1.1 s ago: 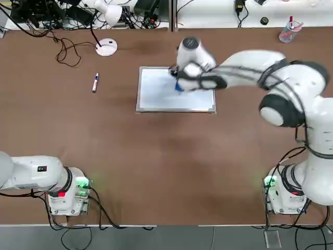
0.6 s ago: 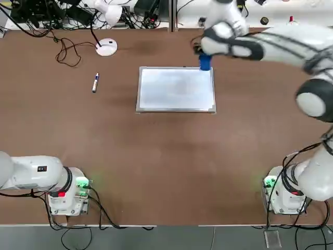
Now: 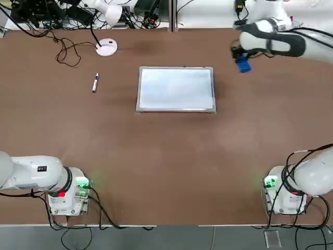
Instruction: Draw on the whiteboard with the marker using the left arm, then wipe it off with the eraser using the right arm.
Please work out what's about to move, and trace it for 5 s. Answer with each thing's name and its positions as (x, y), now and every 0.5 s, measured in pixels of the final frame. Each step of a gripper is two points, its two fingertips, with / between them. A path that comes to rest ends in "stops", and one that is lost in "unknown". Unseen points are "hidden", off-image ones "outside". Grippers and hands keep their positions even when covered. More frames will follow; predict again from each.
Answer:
blue eraser: (242, 63) (260, 69) (275, 75) (273, 81) (272, 82) stops
right gripper: (236, 61)/(247, 59) (254, 67)/(265, 66) (268, 73)/(280, 72) (267, 80)/(279, 79) (266, 81)/(278, 80) (264, 80)/(279, 80) (262, 78)/(280, 79) (264, 69)/(282, 69) (274, 47)/(295, 47) (286, 23)/(309, 24) (287, 7)/(310, 11)

